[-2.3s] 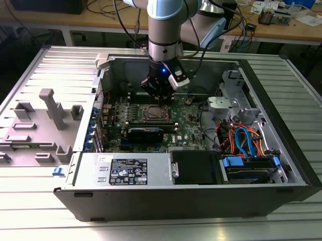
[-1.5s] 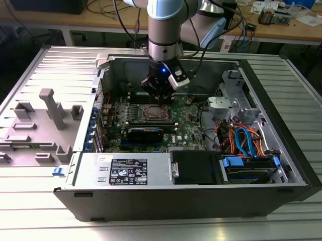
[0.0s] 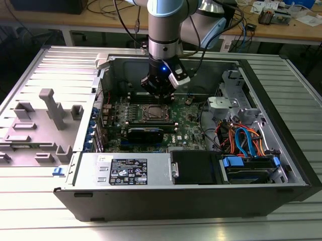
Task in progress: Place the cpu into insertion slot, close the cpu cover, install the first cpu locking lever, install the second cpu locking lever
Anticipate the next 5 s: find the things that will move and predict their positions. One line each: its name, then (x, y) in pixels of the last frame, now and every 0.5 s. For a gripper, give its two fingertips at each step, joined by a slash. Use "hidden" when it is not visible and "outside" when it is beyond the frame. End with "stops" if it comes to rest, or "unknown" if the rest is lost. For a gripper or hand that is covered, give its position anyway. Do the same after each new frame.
gripper: (161, 103)/(161, 103) (161, 103)/(161, 103) (161, 103)/(161, 103) (161, 103)/(161, 103) (161, 104)/(161, 104) (161, 105)/(161, 105) (161, 105)/(161, 105) (162, 105)/(162, 105) (163, 111)/(162, 111) stops

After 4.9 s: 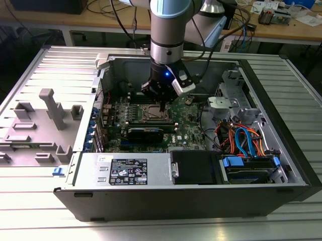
gripper: (162, 109)/(162, 109) (162, 112)/(162, 112) (162, 113)/(162, 113) (162, 113)/(162, 113) (162, 113)/(162, 113) (162, 113)/(162, 113) (162, 111)/(162, 111) (162, 112)/(161, 112) (161, 114)/(161, 114) stops

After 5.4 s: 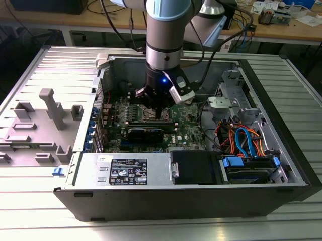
gripper: (158, 116)/(158, 116) (155, 116)/(155, 116) (153, 116)/(153, 116) (152, 116)/(152, 116) (152, 116)/(152, 116) (152, 115)/(152, 115) (152, 114)/(152, 114) (152, 114)/(152, 114) (152, 114)/(152, 114) (151, 115)/(150, 115) (147, 115)/(147, 115)

